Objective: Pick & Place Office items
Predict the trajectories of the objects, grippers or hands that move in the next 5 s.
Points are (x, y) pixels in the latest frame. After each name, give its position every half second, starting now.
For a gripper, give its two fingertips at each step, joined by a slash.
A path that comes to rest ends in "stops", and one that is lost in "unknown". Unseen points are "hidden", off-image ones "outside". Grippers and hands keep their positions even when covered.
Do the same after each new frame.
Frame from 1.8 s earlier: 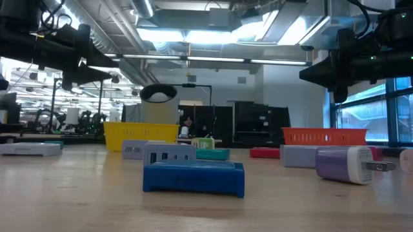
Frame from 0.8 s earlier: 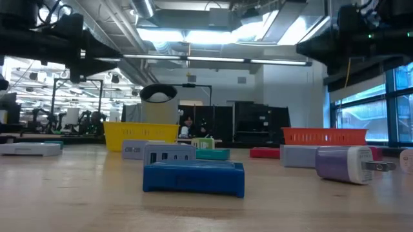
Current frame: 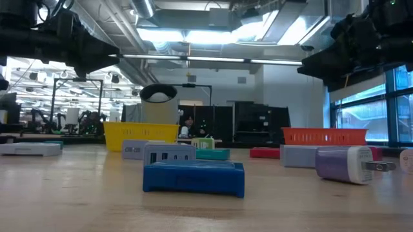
robot's left gripper: (120, 61)/(120, 52) (119, 70)/(120, 61) (123, 54)/(121, 43) (124, 55)/(123, 44) (124, 54)/(123, 43) (124, 54)/(123, 43) (124, 53)/(122, 42) (124, 52)/(122, 40) (124, 51)/(121, 38) stops
robot's right gripper: (301, 64)/(297, 72) (300, 51)/(302, 60) (307, 50)/(309, 61) (370, 38)/(349, 58) outside/(383, 124) outside outside/(405, 140) outside outside outside outside

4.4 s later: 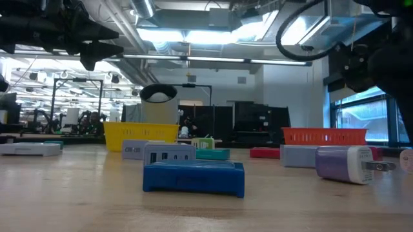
pink wall charger: (410, 161) (410, 160) (410, 158) (410, 155) (401, 141) (355, 103) (323, 73) (322, 58) (326, 67) (317, 89) (309, 112)
robot's left gripper: (124, 50)/(120, 37) (124, 50)/(120, 37) (124, 50)/(120, 37) (124, 48)/(120, 34) (124, 48)/(120, 34) (124, 46)/(120, 32) (125, 39)/(120, 26) (125, 31)/(120, 17) (125, 32)/(122, 18) (127, 34)/(124, 20) (129, 38)/(126, 25)
robot's right gripper: outside outside outside outside (412, 150)/outside (338, 100)/(348, 111) (307, 71)/(316, 79) (314, 56)/(322, 65) (320, 68)/(328, 76) (308, 94)/(318, 103) (296, 111)/(307, 117)

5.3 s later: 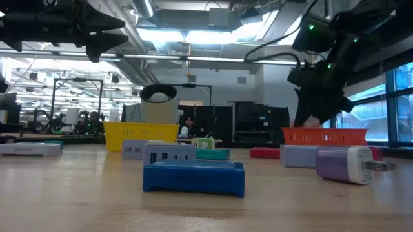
pink wall charger: (308, 124) (310, 141) (307, 142) (305, 138) (303, 140) hidden hidden hidden hidden hidden hidden
robot's left gripper: (129, 39)/(126, 26) (129, 41)/(126, 28) (129, 42)/(126, 29) (129, 47)/(125, 34) (129, 47)/(125, 34) (129, 47)/(125, 35) (128, 48)/(126, 36) stops
robot's right gripper: (297, 128)/(308, 132) (298, 141)/(310, 143) (294, 138)/(305, 142) (289, 134)/(298, 136) (289, 135)/(301, 138) (286, 114)/(297, 117) (288, 72)/(296, 81) (299, 74)/(302, 86) (321, 123)/(319, 131) (305, 125)/(304, 132) (307, 144)/(306, 148)

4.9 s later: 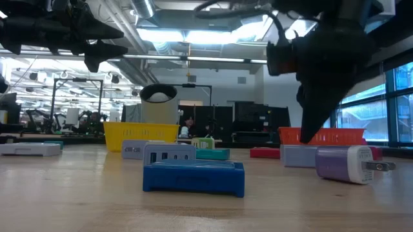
lavender-grey charger block: (305, 156) (306, 156) (307, 157) (291, 120) (284, 83) (303, 55) (305, 74) (308, 94) (307, 112) (308, 133) (306, 144)
robot's left gripper: (128, 51)/(125, 37) (128, 50)/(124, 36) (128, 50)/(124, 36) (128, 50)/(124, 36) (129, 42)/(125, 27) (129, 43)/(125, 28) (129, 43)/(125, 27) (129, 43)/(125, 27) (134, 42)/(131, 27) (137, 47)/(134, 32) (136, 47)/(134, 33)
robot's right gripper: (306, 140)/(305, 145) (308, 159)/(306, 159) (310, 168)/(308, 166) (304, 158)/(303, 157) (282, 77)/(286, 83) (307, 62)/(312, 70) (310, 83)/(316, 93) (302, 92)/(309, 102) (301, 115)/(310, 122) (304, 134)/(313, 139) (296, 137)/(306, 143)

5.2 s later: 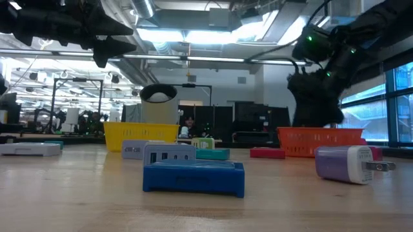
teal plastic case: (211, 155) (211, 155) (211, 155) (211, 155) (211, 155) (211, 155) (211, 155) (211, 155) (211, 155) (212, 155) (208, 142)
robot's left gripper: (136, 47)/(134, 33) (136, 47)/(134, 33) (140, 52)/(137, 36) (165, 57)/(160, 49) (183, 89)/(181, 83) (193, 109)/(185, 105) (203, 130)/(193, 132) (207, 147)/(197, 151) (207, 152)/(198, 155) (209, 155)/(200, 159) (208, 155)/(203, 157)
robot's right gripper: (290, 130)/(299, 137) (290, 122)/(300, 128) (284, 84)/(292, 95) (280, 21)/(281, 40) (292, 9)/(286, 23) (298, 34)/(293, 49) (300, 29)/(294, 45) (306, 24)/(298, 40) (308, 21)/(299, 37) stops

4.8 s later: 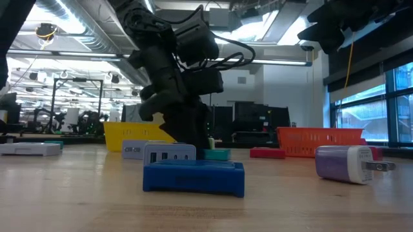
teal plastic case: (212, 155) (202, 123) (191, 91) (165, 100) (144, 130) hidden hidden hidden hidden hidden hidden
robot's left gripper: (208, 155)/(203, 157) (220, 136)/(217, 138) (207, 71)/(208, 67) (159, 105)/(161, 101) (140, 128)/(144, 126) (136, 140)/(141, 138) (138, 139)/(144, 136) (152, 123)/(157, 120) (156, 48)/(157, 37) (146, 23)/(133, 2) (159, 26)/outside
robot's right gripper: (308, 21)/(299, 37) (308, 21)/(299, 38) (313, 16)/(301, 34) (313, 16)/(301, 34) (311, 12)/(299, 31) (311, 11)/(299, 29) (311, 11)/(299, 29) (311, 11)/(299, 29) outside/(301, 15) outside/(330, 6) (337, 0)/(325, 19)

